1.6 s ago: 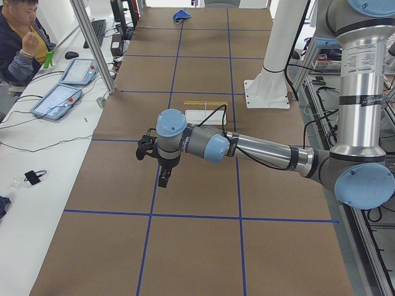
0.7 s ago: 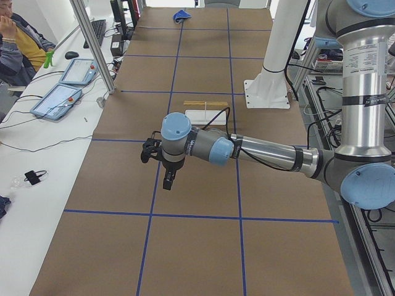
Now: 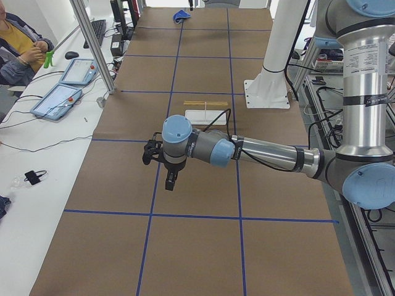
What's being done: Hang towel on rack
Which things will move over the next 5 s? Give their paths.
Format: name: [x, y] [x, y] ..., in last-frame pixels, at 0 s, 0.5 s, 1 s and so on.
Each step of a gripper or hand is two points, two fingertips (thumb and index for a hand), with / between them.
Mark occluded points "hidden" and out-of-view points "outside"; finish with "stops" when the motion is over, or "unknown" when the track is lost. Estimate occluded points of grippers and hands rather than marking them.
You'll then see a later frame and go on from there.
blue and grey towel: [181, 16] [181, 16] [181, 16] [181, 16] [181, 16] [181, 16] [180, 17] [177, 21] [175, 26] [178, 34] [181, 42]
robot's left gripper: [171, 187]/[176, 167] [170, 184]/[176, 164] [170, 182]/[176, 162] [170, 181]/[176, 161] [169, 181]/[176, 161] [169, 179]/[175, 159] [170, 177]/[176, 158] [170, 161]/[175, 141] [159, 116]/[160, 97] [162, 92]/[159, 75] [178, 71]/[170, 57]
robot's right gripper: [193, 10]/[192, 4] [185, 15]/[183, 9] [180, 16]/[178, 11] [181, 17]/[178, 12] [182, 19]/[179, 14] [182, 18]/[180, 15] [178, 14]/[178, 13] [173, 7]/[173, 7] [176, 11]/[176, 11] [180, 24]/[180, 24] [184, 36]/[184, 36]

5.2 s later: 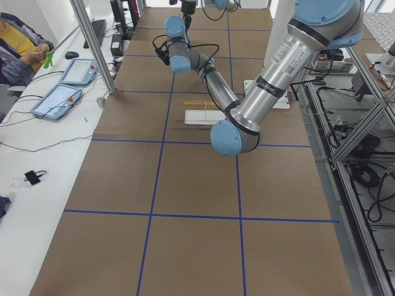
blue and grey towel: [182, 46] [182, 50] [182, 54] [184, 56] [187, 57] [188, 58] [189, 59] [190, 67] [191, 78] [199, 88] [200, 96]
hand on the left: [38, 51]/[43, 54] [38, 51]/[43, 54] [38, 51]/[43, 54] [38, 51]/[43, 54] [38, 52]/[44, 54] [38, 52]/[44, 54] [38, 52]/[44, 54] [38, 52]/[44, 54] [38, 52]/[44, 54] [38, 52]/[44, 54] [28, 38]/[32, 38]
robot's left gripper: [184, 65]/[174, 52] [195, 55]/[182, 44] [195, 51]/[183, 41] [195, 51]/[183, 41] [195, 52]/[182, 41] [193, 51]/[183, 43] [188, 47]/[188, 47] [188, 48]/[188, 48] [191, 58]/[191, 58] [200, 79]/[200, 78] [194, 93]/[194, 93]
robot's right gripper: [184, 37]/[184, 37] [183, 38]/[183, 38] [185, 39]/[185, 39] [186, 40]/[186, 40] [189, 39]/[189, 39] [190, 39]/[190, 39] [190, 39]/[190, 39] [191, 37]/[193, 37] [195, 27]/[199, 26] [194, 25]/[198, 23] [192, 23]/[196, 20]

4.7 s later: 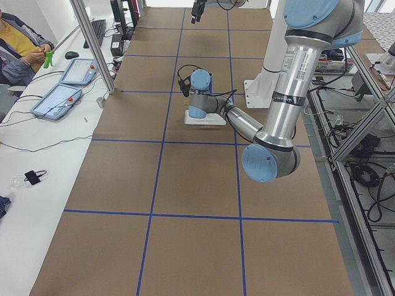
blue and grey towel: [202, 92] [198, 98] [195, 105] [194, 107] stops
hand on the left: [38, 52]/[44, 54] [23, 31]/[26, 30] [7, 10]/[7, 6] [7, 9]/[9, 6] [12, 14]/[16, 13] [12, 16]/[16, 16] [11, 19]/[16, 19] [11, 21]/[15, 22] [21, 33]/[26, 34] [32, 46]/[38, 49] [36, 51]/[42, 53]
robot's left gripper: [199, 83]/[199, 83] [192, 96]/[192, 96] [192, 106]/[192, 106] [194, 112]/[193, 111] [195, 118]/[192, 111] [195, 125]/[187, 110] [170, 138]/[167, 120] [149, 178]/[153, 158] [136, 204]/[146, 184] [151, 202]/[160, 182] [161, 198]/[169, 177]
robot's right gripper: [193, 24]/[197, 22] [192, 23]/[196, 20] [191, 22]/[195, 18] [190, 20]/[194, 16] [190, 20]/[193, 15] [189, 18]/[193, 14] [190, 13]/[192, 8] [188, 6]/[188, 0] [188, 4]/outside [190, 6]/[189, 0] [190, 6]/[189, 1]

